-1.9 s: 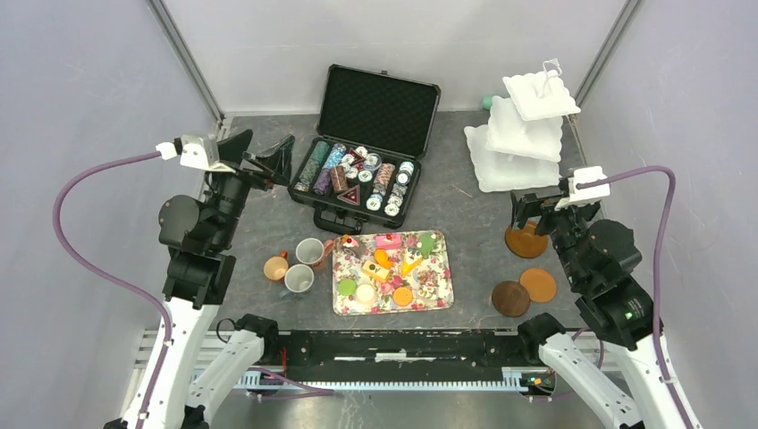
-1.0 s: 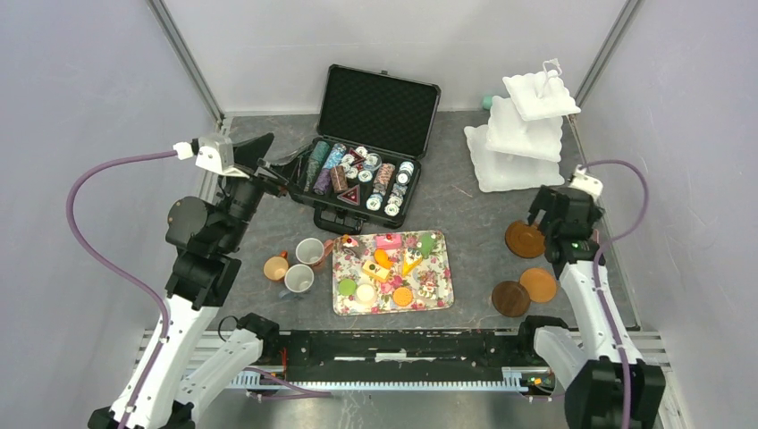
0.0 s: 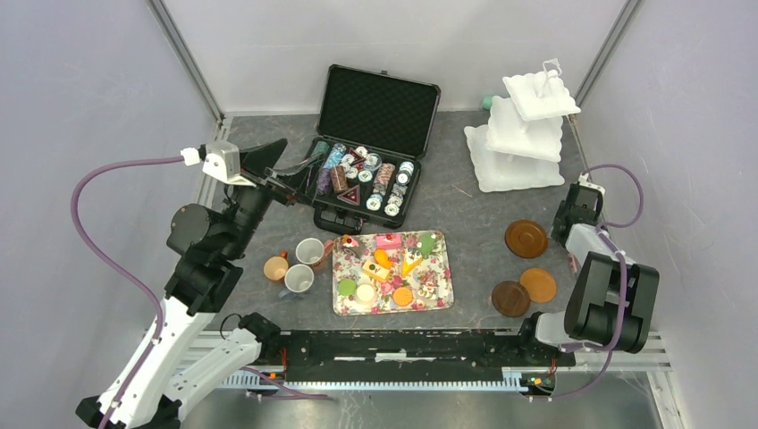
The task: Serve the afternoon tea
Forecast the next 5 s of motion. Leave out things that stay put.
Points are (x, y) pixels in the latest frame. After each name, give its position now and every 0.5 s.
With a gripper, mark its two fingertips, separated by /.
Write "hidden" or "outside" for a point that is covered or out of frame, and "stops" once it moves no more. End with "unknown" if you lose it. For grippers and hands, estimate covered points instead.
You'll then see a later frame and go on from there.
pink-tipped tongs: (580, 261) (572, 261) (560, 237) (559, 234) (559, 233) (561, 231) (563, 229) (572, 224) (536, 225) (491, 229) (460, 218)
robot's left gripper: (288, 139)/(324, 151) (291, 139)/(327, 151) (296, 140)/(331, 153) (296, 144)/(331, 159) (309, 152)/(343, 172) (308, 152)/(343, 172) (308, 152)/(343, 172) (310, 152)/(345, 171) (310, 152)/(346, 172) (312, 147)/(348, 165) (314, 145)/(350, 161)
robot's right gripper: (561, 236)/(576, 241) (562, 219)/(565, 220) (549, 195)/(558, 196) (554, 211)/(581, 218) (547, 241)/(572, 253) (553, 241)/(571, 249) (553, 237)/(572, 246) (563, 234)/(575, 240) (546, 229)/(557, 233) (488, 243)/(497, 241) (457, 232)/(468, 229)

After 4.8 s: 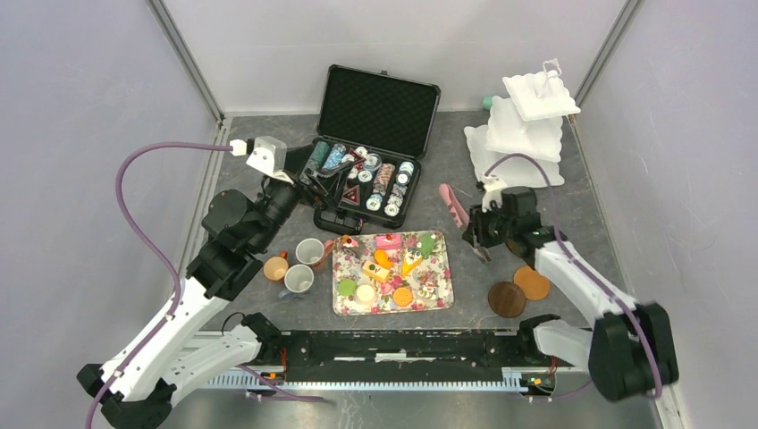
pink-tipped tongs: (463, 222) (453, 211) (451, 210) (451, 210) (451, 210) (450, 209) (451, 207) (455, 218) (458, 251) (458, 256) (458, 261)
robot's right gripper: (464, 236)/(472, 233) (450, 225)/(474, 218) (451, 230)/(480, 223) (450, 226)/(478, 221) (454, 228)/(472, 223) (449, 227)/(474, 220) (450, 222)/(466, 218) (456, 223)/(469, 218) (457, 263)/(467, 259) (457, 272)/(468, 269) (456, 273)/(468, 270)

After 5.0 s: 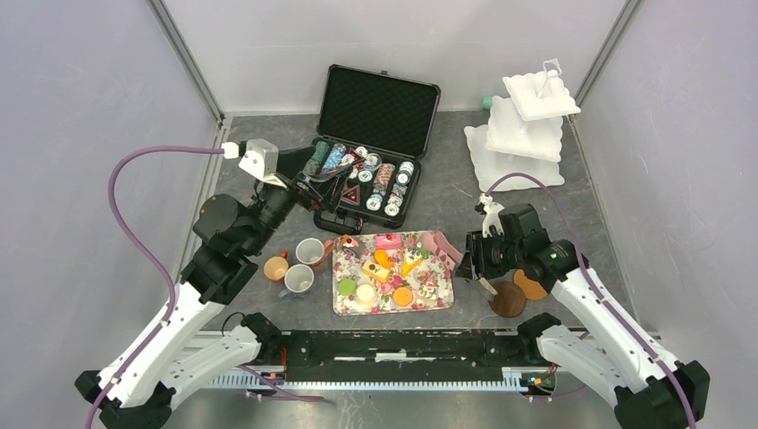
pink-tipped tongs: (458, 261) (457, 261) (455, 261) (462, 255) (485, 239) (508, 223) (534, 212) (539, 202) (540, 183) (538, 173) (538, 172)
green pastry: (426, 244) (427, 243) (427, 241) (439, 233) (470, 215) (500, 197) (536, 182) (543, 172) hidden hidden hidden
robot's left gripper: (316, 147)/(351, 165) (316, 147)/(351, 165) (316, 147)/(351, 165) (316, 147)/(351, 165) (318, 147)/(352, 165) (320, 148)/(353, 167) (319, 148)/(352, 166) (328, 153)/(360, 173) stops
robot's right gripper: (456, 273)/(468, 270) (455, 274)/(469, 271) (452, 274)/(466, 271) (451, 269)/(463, 266) (458, 263)/(466, 260) (488, 233)/(497, 233) (532, 217)/(540, 220) (534, 205)/(541, 208) (537, 182)/(544, 186) (533, 173)/(541, 178) (531, 175)/(541, 181)

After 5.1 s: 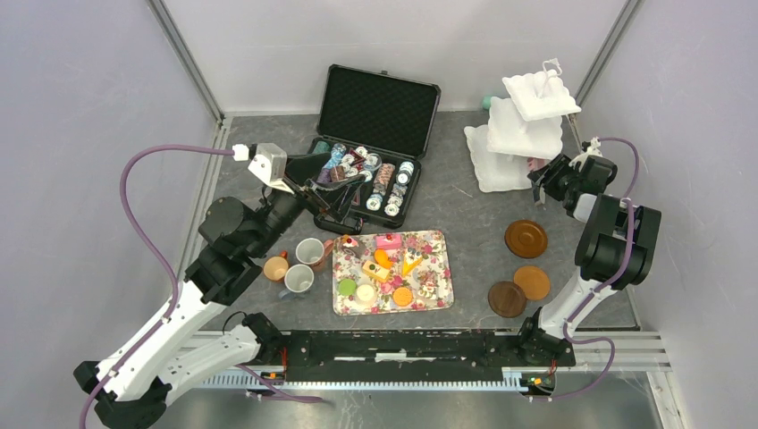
pink-tipped tongs: (538, 172) (540, 176) (537, 192) (496, 227) (456, 262) (449, 274) (442, 273) (433, 270) (425, 272) (427, 272) (447, 250)
yellow cake wedge: (410, 264) (410, 264) (410, 264) (410, 264) (410, 264) (409, 265) (408, 265) (406, 263) (404, 261) (403, 260) (425, 234)
robot's right gripper: (531, 175)/(541, 182) (532, 173)/(543, 180) (531, 195)/(543, 203) (490, 231)/(504, 233) (449, 281)/(462, 275) (454, 287)/(468, 280) (443, 288)/(458, 281) (435, 286)/(451, 279) (431, 289)/(448, 282) (434, 286)/(443, 283) (442, 276)/(449, 274)

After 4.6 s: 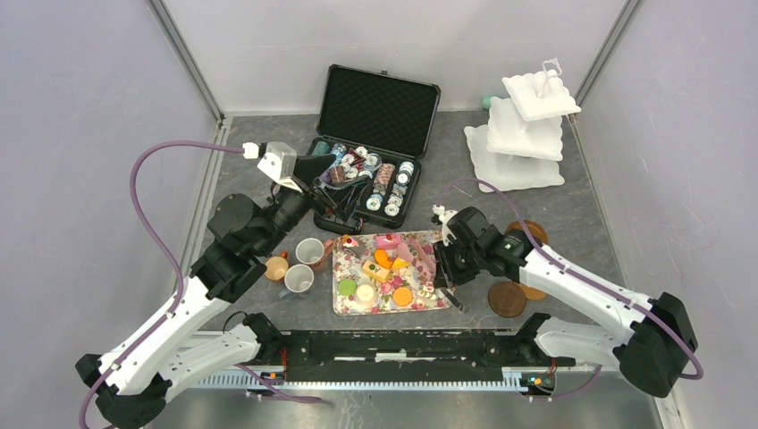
pink-tipped tongs: (428, 271) (453, 243) (479, 214) (496, 193) (494, 184) (492, 176) (490, 170) (492, 169) (493, 172) (492, 191) (464, 236)
yellow cake wedge: (403, 260) (432, 225) (462, 191) (483, 165) (486, 156) (486, 149) stops
robot's right gripper: (435, 284)/(442, 282) (447, 272)/(454, 270) (472, 233)/(479, 234) (492, 201)/(498, 204) (492, 191)/(497, 194) (487, 184)/(493, 187) (486, 174)/(495, 178) (486, 173)/(497, 179) (486, 177)/(498, 183) (489, 193)/(502, 196) (460, 250)/(472, 245)

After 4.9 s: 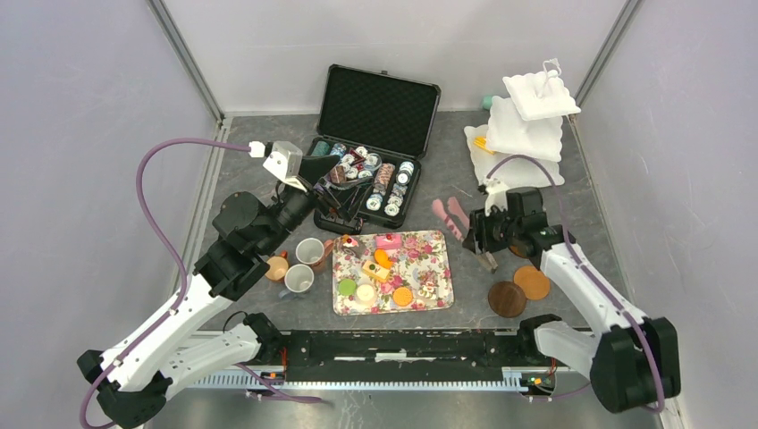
pink-tipped tongs: (464, 232) (459, 260) (454, 288) (434, 283) (438, 289) (435, 295) (446, 272) (460, 243) (477, 216) (503, 205) (525, 195)
small decorated cream cake: (426, 282) (426, 282) (426, 282) (423, 281) (419, 281) (411, 281) (423, 258) (441, 227) (461, 200) (493, 188) (521, 177)
robot's right gripper: (463, 244)/(476, 239) (465, 294)/(478, 286) (461, 310)/(473, 304) (434, 297)/(445, 288) (443, 304)/(455, 292) (443, 311)/(454, 299) (447, 305)/(453, 298) (445, 265)/(452, 261) (478, 223)/(486, 223) (510, 210)/(516, 213) (520, 200)/(525, 204)

